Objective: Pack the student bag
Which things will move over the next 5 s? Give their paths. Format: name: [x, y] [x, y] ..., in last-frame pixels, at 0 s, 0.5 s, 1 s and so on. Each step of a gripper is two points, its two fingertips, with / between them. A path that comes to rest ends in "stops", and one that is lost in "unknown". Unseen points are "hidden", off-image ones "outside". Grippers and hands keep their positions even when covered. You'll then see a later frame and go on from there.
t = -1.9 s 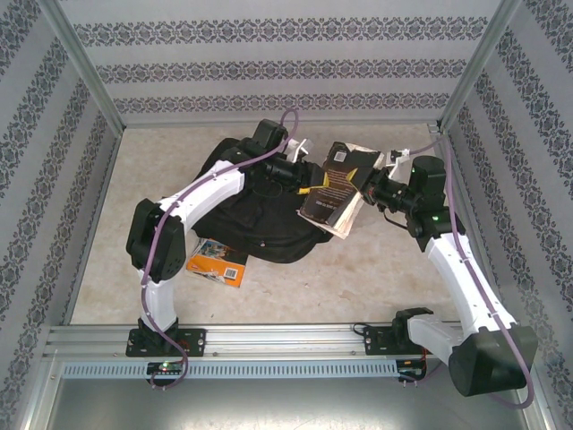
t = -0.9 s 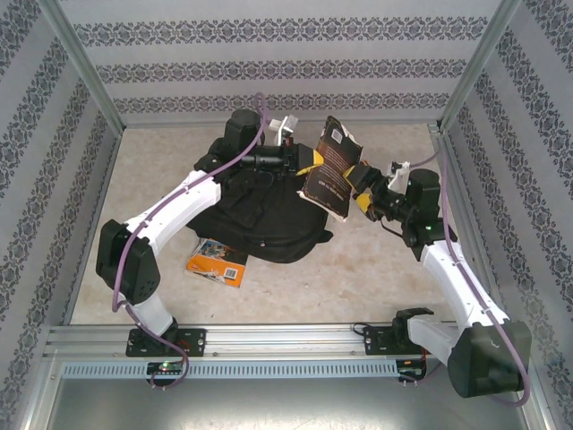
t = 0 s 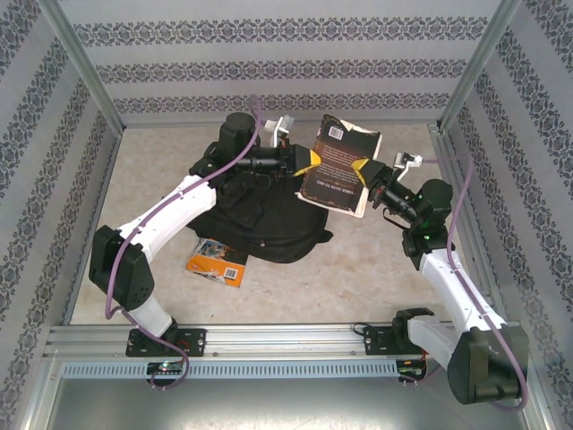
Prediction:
dark brown paperback book: [339, 166] [335, 173] [326, 167] [313, 150] [325, 157] [364, 174] [403, 191] [399, 197] [397, 199] [394, 199] [391, 198]
robot's left gripper: [317, 162]/[318, 161] [319, 177]/[323, 172] [318, 172]/[318, 170] [301, 144]/[302, 142] [302, 152]/[302, 150] [302, 163]/[310, 155] [315, 198]/[339, 201] [314, 203]/[331, 208] [315, 208]/[324, 211] [317, 208]/[323, 210] [319, 204]/[325, 206]
robot's right gripper: [353, 164]/[352, 169] [344, 176]/[344, 178] [339, 170]/[340, 187] [335, 176]/[333, 192] [325, 160]/[325, 172] [350, 171]/[351, 173] [407, 201]/[408, 203] [403, 208]/[405, 210] [402, 210]/[403, 211] [398, 210]/[399, 212] [396, 209]/[397, 211]

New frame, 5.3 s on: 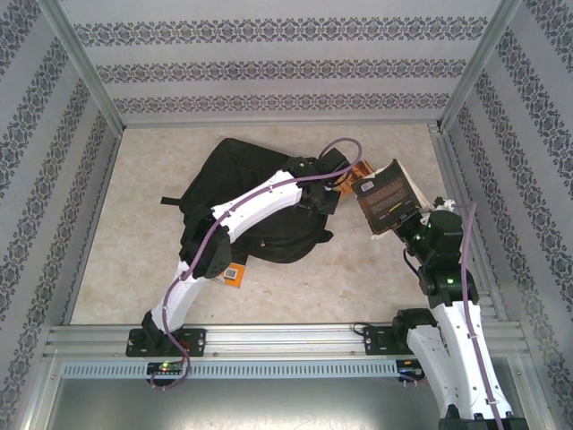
dark brown paperback book: [389, 198] [379, 198] [335, 202] [294, 197] hidden hidden hidden hidden hidden hidden hidden
black backpack: [254, 202] [254, 202] [255, 200] [255, 198] [248, 195] [241, 192] [238, 192] stops
robot's left gripper: [322, 207]/[322, 207] [315, 194]/[315, 194] [302, 172]/[303, 172] [285, 157]/[286, 158] [272, 148]/[272, 148] [264, 151]/[265, 151] [318, 171]/[335, 173] [324, 169]/[344, 171] [326, 173]/[340, 175] [331, 176]/[338, 176] [330, 170]/[341, 171]
robot's right gripper: [395, 208]/[397, 210] [386, 208]/[388, 209] [346, 209]/[347, 210] [306, 198]/[307, 200] [252, 178]/[262, 189] [286, 167]/[304, 179] [363, 177]/[378, 195] [362, 179]/[373, 197] [357, 179]/[363, 192] [361, 172]/[364, 180] [362, 177]/[362, 177]

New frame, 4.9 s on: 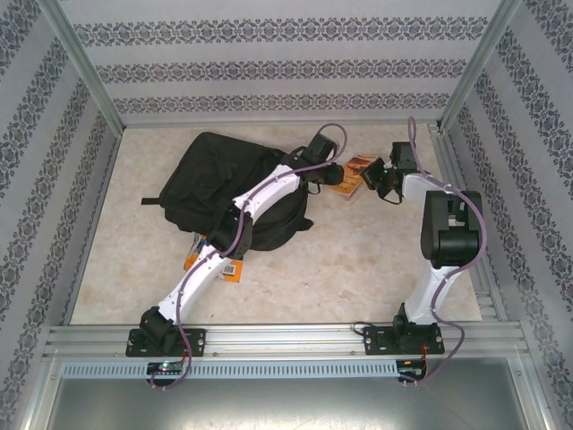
orange paperback with dark illustration: [355, 176] [361, 188] [341, 180] [325, 174] [316, 170] [308, 163] [296, 149] [292, 145] [341, 149] [381, 175] [377, 194]
robot's left gripper: [330, 176]/[338, 176] [323, 142]/[344, 143] [292, 181]/[315, 176] [304, 188]/[318, 172] [307, 171]/[308, 153] [304, 169]/[305, 164] [284, 149]/[285, 144] [284, 149]/[285, 144] [286, 160]/[294, 147] [295, 191]/[320, 194] [288, 202]/[307, 212]
robot's right gripper: [362, 177]/[362, 177] [366, 181]/[366, 181] [353, 172]/[353, 172] [333, 165]/[333, 165] [327, 166]/[327, 166] [325, 172]/[328, 178] [309, 174]/[321, 194] [299, 157]/[300, 171] [332, 160]/[332, 164] [386, 195]/[387, 199] [379, 206]/[380, 210]

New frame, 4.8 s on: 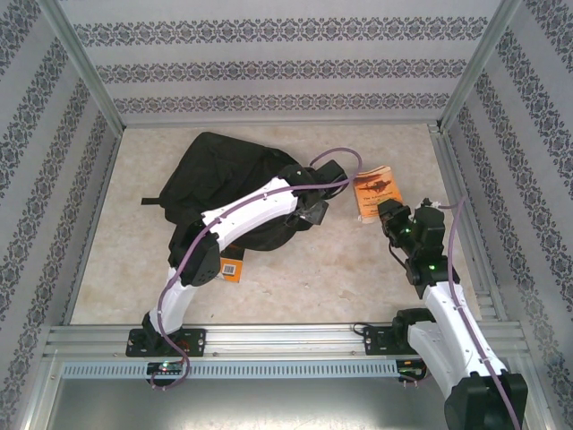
dark brown paperback book: hidden hidden hidden [256, 201] [256, 201] [252, 197] [248, 193] [248, 191] [253, 186] hidden hidden
orange paperback with dark illustration: [378, 193] [376, 195] [372, 195] [344, 191] [300, 188] [259, 187] hidden hidden hidden hidden hidden
black backpack: [235, 192] [235, 192] [235, 192] [235, 191] [235, 190] [231, 188] [227, 185] [225, 184] [229, 182] [237, 179] [237, 179]
robot's left gripper: [290, 204]/[312, 214] [289, 203]/[304, 211] [288, 205]/[293, 207] [288, 193]/[288, 193] [261, 169]/[261, 169] [262, 171]/[262, 171] [261, 167]/[262, 167] [261, 163]/[261, 163] [266, 151]/[267, 151] [258, 175]/[278, 179] [175, 255]/[207, 244]
robot's right gripper: [380, 204]/[381, 208] [378, 206]/[379, 210] [376, 204]/[377, 208] [361, 201]/[362, 205] [309, 202]/[311, 206] [263, 181]/[266, 184] [248, 182]/[251, 186] [228, 173]/[241, 187] [296, 170]/[313, 182] [294, 204]/[317, 209] [256, 259]/[280, 257]

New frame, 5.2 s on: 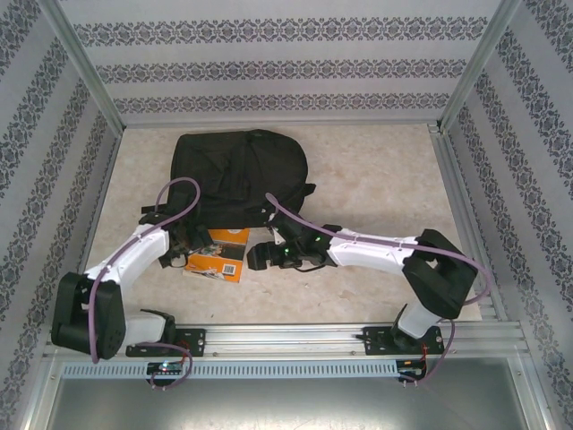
orange book with picture band and barcode: [218, 250] [221, 249] [231, 246] [237, 245] [248, 247] [262, 246] [275, 243] [289, 240] [296, 219] [300, 207] [292, 224]
robot's left gripper: [173, 258]/[202, 244] [190, 258]/[207, 245] [207, 260]/[220, 251] [213, 254]/[214, 254] [229, 252]/[229, 252] [234, 252]/[234, 252] [230, 262]/[241, 247] [221, 233]/[243, 224] [252, 199]/[269, 204] [271, 178]/[280, 190] [264, 187]/[267, 209]
robot's right gripper: [251, 263]/[274, 262] [244, 259]/[264, 262] [244, 255]/[263, 261] [247, 253]/[264, 260] [271, 248]/[291, 262] [275, 239]/[286, 258] [287, 244]/[288, 246] [308, 236]/[310, 237] [324, 216]/[325, 216] [325, 210]/[325, 210] [326, 222]/[326, 221]

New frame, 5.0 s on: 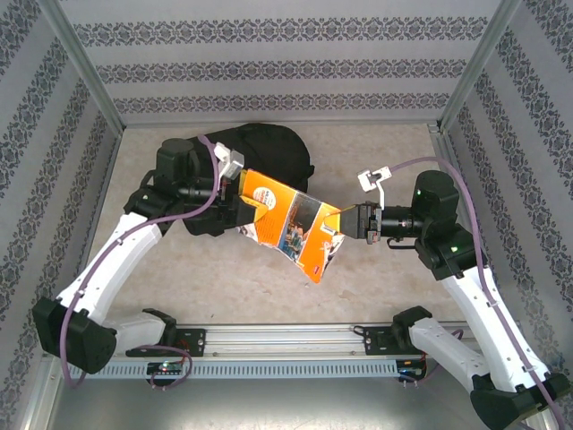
orange book with picture band and barcode: [292, 224] [296, 215] [302, 201] [337, 193] [351, 201] [366, 209] [373, 215] [371, 218] [363, 218] [359, 217] [358, 215]
robot's left gripper: [265, 187]/[267, 209] [270, 200]/[270, 201] [272, 191]/[272, 192] [269, 170]/[276, 173] [276, 153]/[302, 153] [283, 163]/[309, 164] [298, 169]/[305, 171] [289, 212]/[289, 212] [273, 198]/[290, 205] [289, 177]/[312, 185] [284, 173]/[298, 178]
robot's right gripper: [326, 222]/[326, 221] [333, 209]/[336, 208] [325, 214]/[329, 213] [355, 201]/[356, 202] [393, 212]/[395, 213] [388, 220]/[390, 222] [385, 220]/[387, 221] [383, 225]/[385, 227] [373, 221]/[375, 222] stops

